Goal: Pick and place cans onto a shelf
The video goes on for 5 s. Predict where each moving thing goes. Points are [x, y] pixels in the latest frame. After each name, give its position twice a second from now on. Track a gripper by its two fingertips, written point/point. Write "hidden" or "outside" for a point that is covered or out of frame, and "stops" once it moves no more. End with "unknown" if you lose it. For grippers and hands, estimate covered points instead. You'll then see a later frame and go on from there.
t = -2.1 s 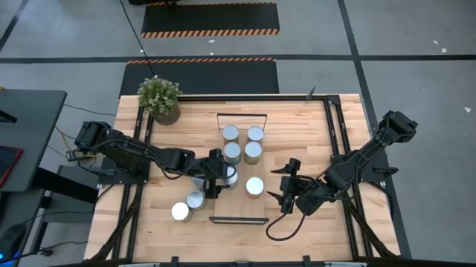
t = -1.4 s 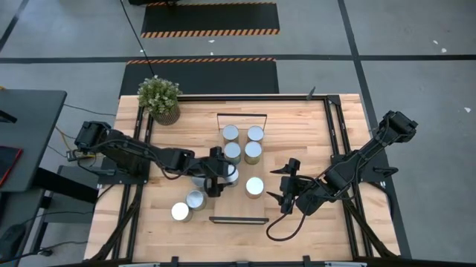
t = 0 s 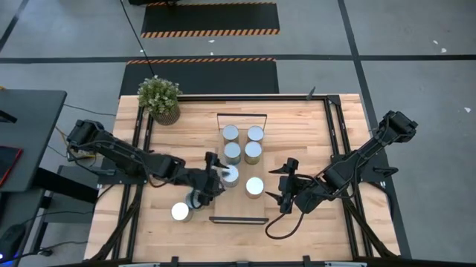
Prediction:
metal can with silver lid: [231, 176] [233, 175] [243, 171] [246, 170] stops
robot's left gripper: [229, 168]/[225, 189] [224, 159]/[222, 178] [233, 154]/[234, 173] [234, 151]/[235, 170] [231, 150]/[234, 170] [205, 154]/[211, 174] [168, 189]/[173, 209] [162, 204]/[168, 224] [175, 205]/[184, 224] [179, 203]/[187, 219] [172, 206]/[177, 222]
robot's right gripper: [266, 192]/[269, 172] [265, 192]/[268, 172] [264, 192]/[267, 172] [264, 191]/[267, 171] [264, 191]/[267, 172] [264, 191]/[267, 171] [265, 191]/[268, 172] [263, 187]/[265, 168] [261, 187]/[262, 167] stops

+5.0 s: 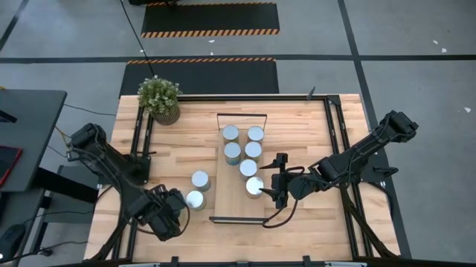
green can with silver lid: [177, 214] [189, 208] [218, 178] [230, 168] stops
robot's left gripper: [172, 206]/[177, 222] [188, 194]/[190, 213] [216, 165]/[221, 184] [223, 162]/[225, 179] [227, 161]/[227, 178] stops

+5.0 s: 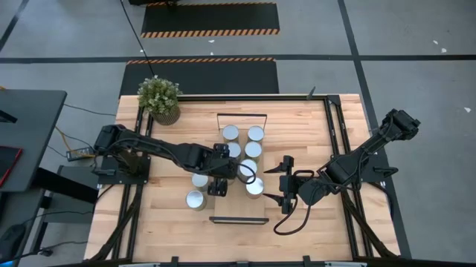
robot's left gripper: [229, 161]/[227, 181] [227, 163]/[223, 184] [220, 155]/[217, 176] [221, 150]/[220, 170] [211, 150]/[208, 170] [208, 133]/[211, 151] [211, 123]/[217, 141] [213, 126]/[219, 144] [214, 146]/[215, 164] [221, 168]/[218, 187] [221, 161]/[222, 181]
robot's right gripper: [263, 193]/[264, 172] [263, 193]/[264, 172] [263, 193]/[264, 172] [265, 189]/[268, 168] [271, 165]/[274, 148] [264, 137]/[272, 122] [264, 142]/[273, 127] [261, 147]/[270, 132] [263, 166]/[268, 149] [264, 177]/[266, 159] [261, 174]/[264, 156]

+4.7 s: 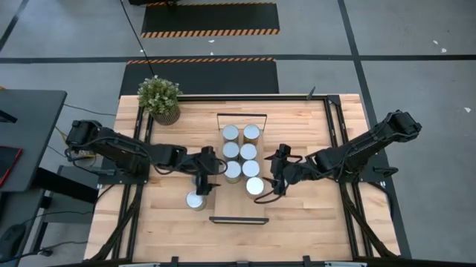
robot's left gripper: [222, 165]/[221, 184] [221, 161]/[222, 181] [220, 162]/[224, 182] [222, 163]/[227, 182] [220, 158]/[227, 176] [221, 172]/[224, 192] [220, 168]/[225, 187] [197, 162]/[201, 182] [176, 185]/[181, 205] [184, 193]/[189, 213] [191, 191]/[197, 209]

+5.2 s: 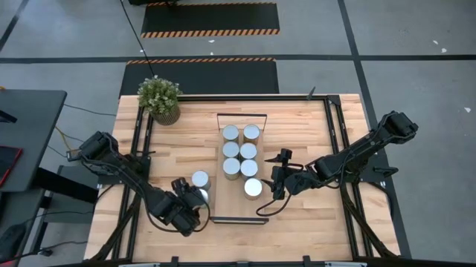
green can with silver lid: [200, 199] [202, 200] [205, 202] [207, 202] [209, 201] [208, 200] [208, 202] [205, 200] [214, 183] [231, 187] [232, 188]
robot's left gripper: [194, 192]/[200, 208] [196, 195]/[199, 208] [199, 193]/[201, 211] [205, 192]/[206, 210] [207, 192]/[208, 209] [206, 189]/[208, 210] [212, 191]/[212, 212] [208, 193]/[207, 211] [217, 175]/[218, 194] [232, 179]/[231, 197] [233, 179]/[233, 198]

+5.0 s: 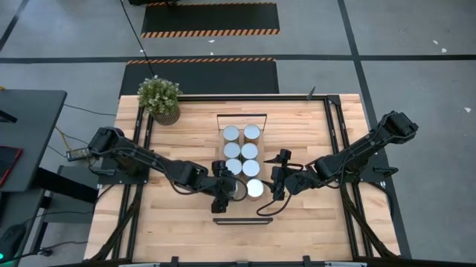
metal can with silver lid: hidden hidden hidden hidden [201, 180] [201, 180] [200, 180] [201, 178] [201, 175] [212, 166] [237, 168]
robot's left gripper: [233, 179]/[233, 198] [233, 180]/[232, 201] [238, 177]/[235, 199] [228, 171]/[225, 192] [221, 173]/[218, 194] [182, 173]/[188, 192] [188, 171]/[195, 188] [199, 169]/[205, 186] [204, 171]/[207, 187] [214, 154]/[217, 174] [244, 156]/[244, 176]
robot's right gripper: [261, 180]/[264, 162] [261, 180]/[264, 162] [261, 180]/[265, 162] [262, 181]/[265, 162] [262, 181]/[265, 162] [262, 181]/[264, 163] [262, 181]/[264, 163] [261, 182]/[264, 163] [266, 179]/[269, 161] [261, 181]/[263, 160] [254, 180]/[256, 156]

